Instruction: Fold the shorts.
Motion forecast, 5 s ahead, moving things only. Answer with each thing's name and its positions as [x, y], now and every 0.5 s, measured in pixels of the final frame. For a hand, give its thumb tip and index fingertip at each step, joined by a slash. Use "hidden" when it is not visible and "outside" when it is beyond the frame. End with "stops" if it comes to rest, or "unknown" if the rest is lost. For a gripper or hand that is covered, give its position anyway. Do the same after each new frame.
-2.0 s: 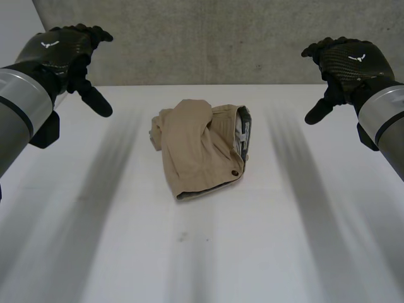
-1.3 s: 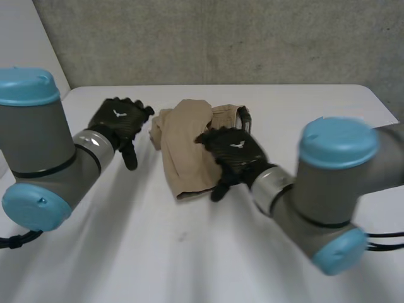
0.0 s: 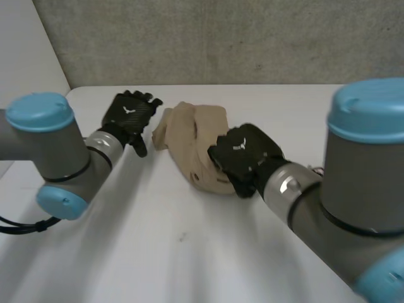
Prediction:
khaki shorts: [208, 150] [224, 171] [224, 143] [207, 92] [211, 175] [211, 175] [211, 171] [211, 167] [212, 173] [212, 184] [209, 180]
left robot hand: [143, 155]/[162, 102] [199, 144]/[226, 101] [186, 71]/[194, 57] [146, 84]/[158, 62] [142, 237]/[170, 179] [145, 240]/[148, 198] [136, 224]/[137, 194] [124, 204]/[129, 183] [120, 203]/[132, 181] [122, 214]/[140, 185] [116, 199]/[127, 177]
right robot hand: [228, 178]/[211, 157] [247, 217]/[227, 192] [280, 133]/[268, 107] [292, 60]/[283, 37] [292, 195]/[281, 175] [293, 196]/[284, 178] [293, 197]/[285, 179] [294, 197]/[286, 179] [296, 209]/[284, 179] [291, 225]/[275, 185] [270, 224]/[259, 202]

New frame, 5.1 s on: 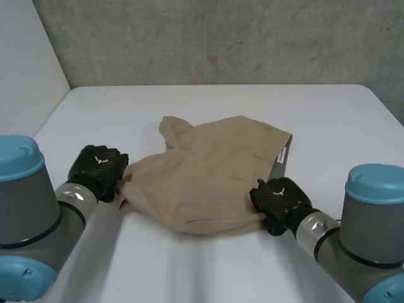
khaki shorts: [208, 179] [202, 181] [202, 181] [203, 144] [205, 108] [210, 128] [206, 85] [201, 90] [199, 147] [198, 203] [198, 202]
left robot hand: [114, 196]/[124, 175] [104, 229]/[111, 171] [121, 260]/[127, 225] outside outside [90, 33]/[98, 19] [110, 42]/[115, 25] [115, 73]/[126, 48] [128, 120]/[151, 83] [142, 167]/[176, 118] [156, 159]/[179, 129]
right robot hand: [266, 223]/[256, 205] [278, 193]/[275, 175] [276, 198]/[272, 180] outside outside [304, 50]/[296, 27] [294, 59]/[287, 36] [295, 102]/[286, 80] [295, 169]/[283, 149] [295, 235]/[280, 218] [295, 235]/[281, 218]

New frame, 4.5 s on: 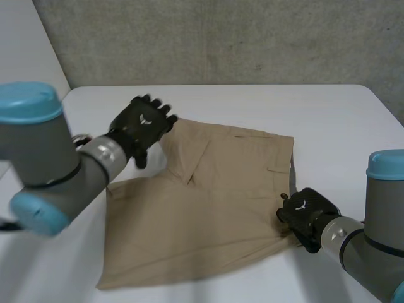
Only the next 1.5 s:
left robot hand: [142, 167]/[176, 118] [156, 159]/[179, 129] [165, 150]/[178, 133] [148, 137]/[162, 110]

